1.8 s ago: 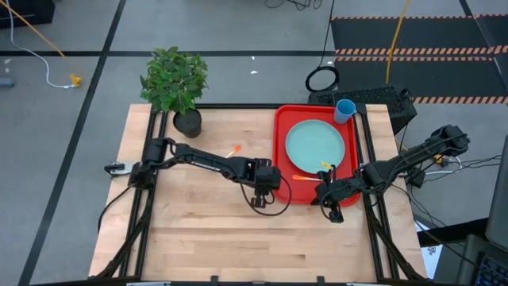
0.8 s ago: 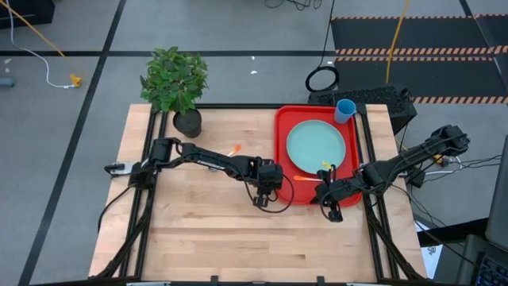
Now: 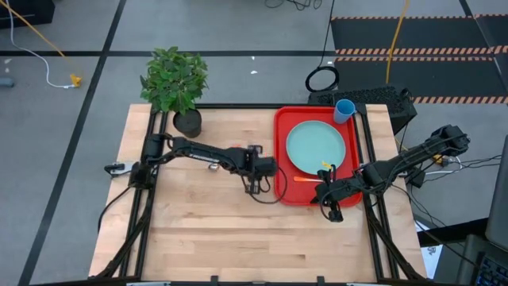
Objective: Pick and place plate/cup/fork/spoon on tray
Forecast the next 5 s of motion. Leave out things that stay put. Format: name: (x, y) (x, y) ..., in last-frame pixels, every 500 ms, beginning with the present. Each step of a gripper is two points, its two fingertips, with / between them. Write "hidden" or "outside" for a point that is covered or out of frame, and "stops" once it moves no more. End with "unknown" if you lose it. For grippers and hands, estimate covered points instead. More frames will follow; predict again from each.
robot's left gripper: (261, 169)/(260, 172) (236, 152)/(237, 156) (221, 153)/(224, 160) (222, 158)/(224, 162) (224, 161)/(225, 162) (236, 165)/(236, 165) (249, 173)/(249, 173) (253, 178)/(253, 178) (258, 182)/(258, 182) (261, 182)/(261, 182) (261, 177)/(261, 180)
robot's right gripper: (310, 202)/(310, 202) (311, 202)/(311, 202) (313, 203)/(313, 203) (312, 203)/(312, 203) (312, 203)/(312, 203) (302, 190)/(302, 190) (291, 180)/(291, 180) (276, 184)/(277, 179) (274, 183)/(275, 175) (274, 180)/(274, 180) (275, 177)/(275, 177)

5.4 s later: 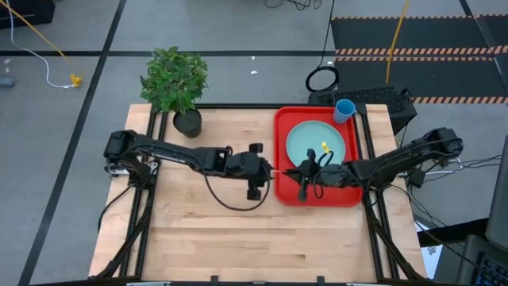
spoon with orange handle: (269, 172) (272, 173) (274, 173) (275, 183) (275, 201) (274, 210) (273, 212) (273, 215) (274, 217) (277, 215) (283, 207)
robot's left gripper: (272, 170)/(272, 177) (282, 164)/(282, 175) (282, 171)/(282, 175) (279, 177)/(279, 177) (279, 211)/(279, 211) (276, 222)/(275, 222) (271, 227)/(270, 227) (274, 229)/(273, 230) (274, 228)/(274, 228) (279, 221)/(276, 224) (280, 209)/(274, 216)
robot's right gripper: (283, 171)/(283, 171) (287, 171)/(287, 171) (285, 173)/(285, 173) (287, 179)/(287, 178) (290, 199)/(288, 193) (280, 209)/(276, 199) (274, 215)/(270, 206) (275, 218)/(271, 210) (276, 219)/(274, 216) (274, 215)/(274, 215) (279, 208)/(279, 208)

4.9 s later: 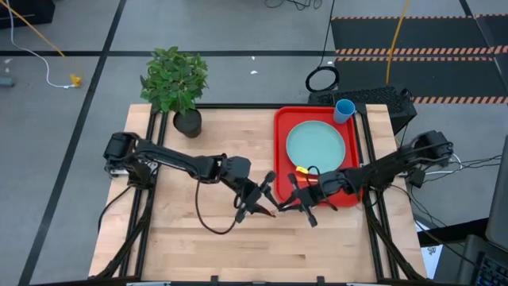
spoon with orange handle: (281, 209) (289, 198) (300, 188) (311, 188) (316, 191) stops
robot's left gripper: (280, 211)/(275, 217) (275, 193)/(270, 205) (268, 174)/(266, 187) stops
robot's right gripper: (278, 209)/(278, 209) (286, 197)/(286, 197) (300, 188)/(300, 188) (316, 192)/(316, 192) (323, 195)/(323, 195) (322, 194)/(322, 193) (322, 195)/(323, 192) (329, 197)/(330, 194) (332, 195)/(333, 193) (331, 193)/(331, 192) (323, 189)/(323, 188)

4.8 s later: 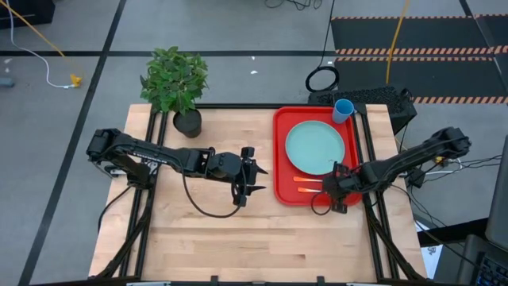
robot's left gripper: (267, 174)/(265, 186) (255, 155)/(255, 167) (248, 147)/(250, 159) (238, 166)/(239, 174) (227, 169)/(227, 169) (218, 169)/(218, 169) (217, 169)/(217, 170) (215, 166)/(215, 166) (215, 165)/(215, 165) (210, 169)/(210, 169) (203, 170)/(203, 170)
robot's right gripper: (328, 193)/(328, 192) (309, 184)/(309, 183) (304, 171)/(304, 171) (305, 168)/(305, 168) (306, 164)/(306, 164) (307, 165)/(307, 165) (311, 168)/(311, 168) (318, 171)/(318, 171) stops

